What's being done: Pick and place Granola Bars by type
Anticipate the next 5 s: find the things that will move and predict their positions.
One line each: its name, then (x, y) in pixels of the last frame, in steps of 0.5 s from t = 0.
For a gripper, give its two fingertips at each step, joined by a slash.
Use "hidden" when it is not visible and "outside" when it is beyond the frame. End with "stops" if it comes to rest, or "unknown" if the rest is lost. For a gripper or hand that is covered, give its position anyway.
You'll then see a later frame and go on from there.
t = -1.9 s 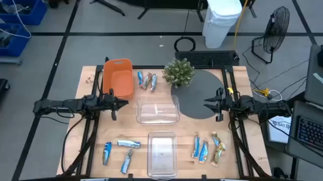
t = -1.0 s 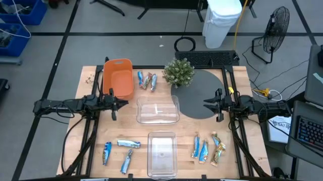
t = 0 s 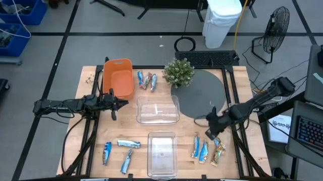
gold-wrapped granola bar: (218, 140) (219, 140) (219, 140) (219, 140) (215, 140) (211, 139) (200, 137) (190, 144) (178, 153) (165, 158) (165, 153)
robot's right gripper: (211, 134)/(211, 134) (216, 136)/(217, 135) (211, 138)/(215, 135) (212, 132)/(216, 129) (212, 134)/(215, 131) (209, 134)/(209, 133) (191, 133)/(191, 132) (188, 140)/(187, 140) (169, 164)/(169, 163) (154, 160)/(154, 160) (151, 144)/(151, 143)

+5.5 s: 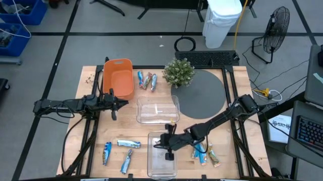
robot's right gripper: (156, 144)/(156, 143) (157, 142)/(157, 141) (157, 142)/(157, 141) (157, 149)/(156, 145) (167, 155)/(165, 148) (201, 154)/(204, 151) (209, 154)/(212, 152) (210, 151)/(213, 148) stops

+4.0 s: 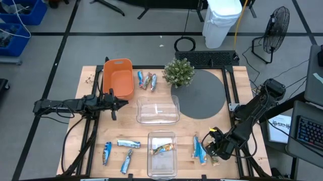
gold-wrapped granola bar: (212, 154) (212, 154) (212, 154) (213, 154) (213, 154) (213, 154) (213, 151) (215, 143) (211, 134) (206, 125) (204, 119)
robot's right gripper: (211, 149)/(214, 147) (213, 151)/(216, 149) (211, 149)/(214, 147) (209, 148)/(213, 146) (208, 149)/(211, 147) (209, 149)/(211, 147) (208, 147)/(208, 147) (208, 140)/(208, 140) (196, 125)/(196, 124) (196, 120)/(196, 119) (202, 117)/(202, 116)

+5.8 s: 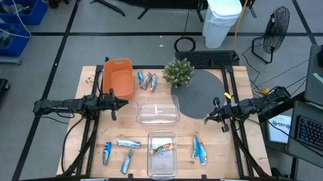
gold-wrapped granola bar: (207, 119) (209, 119) (210, 118) (206, 120) (201, 125) (195, 131) (192, 135) (192, 136) (197, 142) (207, 153) (205, 154)
robot's right gripper: (205, 117)/(205, 117) (208, 117)/(208, 116) (210, 115)/(210, 115) (205, 118)/(205, 118) (196, 125)/(195, 124) (192, 139)/(191, 139) (188, 136)/(188, 136) (188, 136)/(188, 136) (194, 146)/(194, 146) (206, 158)/(206, 158) (203, 155)/(202, 155)

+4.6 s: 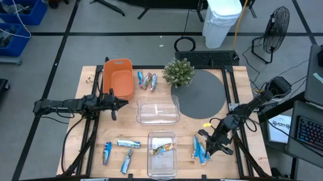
gold-wrapped granola bar: (208, 155) (204, 154) (178, 146) (171, 147) (165, 148) (162, 148) (162, 148) (163, 149) (164, 151) (160, 162) (166, 159)
clear plastic container: (162, 155) (162, 155) (162, 155) (162, 155) (162, 155) (162, 155) (162, 155) (162, 155) (162, 155) (162, 155) (171, 154)
robot's right gripper: (206, 158)/(206, 158) (202, 156)/(202, 156) (175, 147)/(175, 146) (164, 152)/(164, 152) (162, 149)/(162, 149) (162, 148)/(162, 148) (162, 148)/(162, 147) (163, 149)/(162, 146) (164, 153)/(161, 144) (172, 166)/(166, 157) (184, 164)/(182, 155)

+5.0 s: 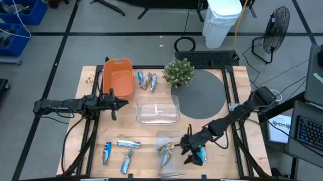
gold-wrapped granola bar: (167, 147) (176, 149) (176, 149) (176, 149) (175, 149) (171, 150) stops
gold-wrapped granola bar: (166, 159) (183, 161) (183, 161) (183, 161) (181, 161) (176, 162) stops
clear plastic container: (171, 154) (180, 153) (180, 153) (180, 153) (178, 153) (174, 154) stops
robot's right gripper: (184, 164)/(182, 155) (183, 159)/(180, 151) (197, 163)/(195, 160) (197, 150)/(197, 149) (194, 158)/(194, 158) (189, 156)/(189, 156) (195, 151)/(195, 151) (203, 144)/(203, 144) (200, 145)/(202, 140) (200, 146)/(202, 142) (199, 147)/(200, 143)

